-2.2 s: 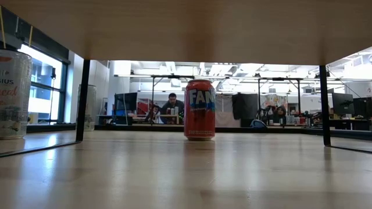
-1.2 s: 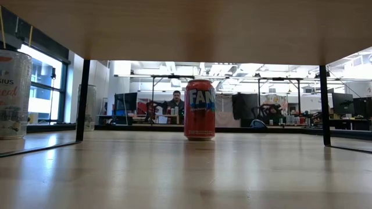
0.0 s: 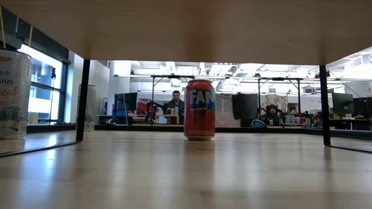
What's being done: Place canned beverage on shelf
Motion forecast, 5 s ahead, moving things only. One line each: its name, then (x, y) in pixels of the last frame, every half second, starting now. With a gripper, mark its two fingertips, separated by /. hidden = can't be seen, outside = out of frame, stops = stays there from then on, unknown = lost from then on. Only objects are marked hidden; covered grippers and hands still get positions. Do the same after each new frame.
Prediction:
black robot gripper: outside outside outside (82, 81)/(101, 86) (80, 82)/(100, 87) (79, 86)/(100, 88) (79, 86)/(100, 89) (78, 89)/(99, 92) (79, 92)/(99, 95) (80, 92)/(99, 95) (81, 86)/(102, 89)

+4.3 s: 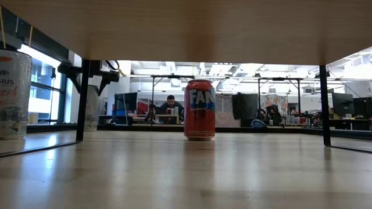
tall silver-white can: (88, 108) (90, 103) (90, 95) (87, 86) (79, 89) (75, 92) (76, 94) (77, 97) (75, 99) (78, 100) (80, 100)
black robot gripper: (80, 93)/(98, 96) (81, 88)/(101, 91) (81, 77)/(101, 80) (78, 67)/(100, 68) (69, 69)/(93, 71) (63, 70)/(89, 73) (62, 71)/(90, 75) (62, 72)/(91, 78) (62, 71)/(91, 78) (68, 61)/(96, 70) (76, 38)/(102, 49)

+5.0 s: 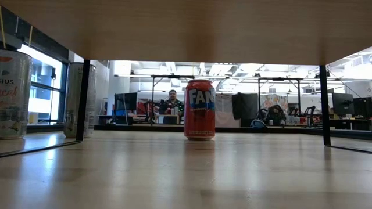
black robot gripper: (76, 38)/(102, 49) outside outside outside outside (203, 54)/(201, 67) (206, 65)/(204, 76) (209, 81)/(205, 88) (207, 77)/(204, 85) (208, 64)/(204, 77) (205, 75)/(202, 83)

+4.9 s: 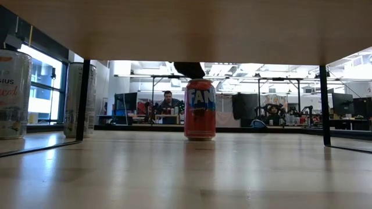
red Fanta can: (200, 110) (200, 110) (200, 110) (201, 110) (203, 110) (202, 110) (182, 56) hidden hidden hidden hidden
black robot gripper: (205, 74)/(202, 83) (203, 75)/(201, 85) (205, 75)/(201, 84) (206, 94)/(203, 99) (209, 96)/(205, 100) (208, 96)/(204, 99) (187, 40)/(185, 50) outside outside outside outside

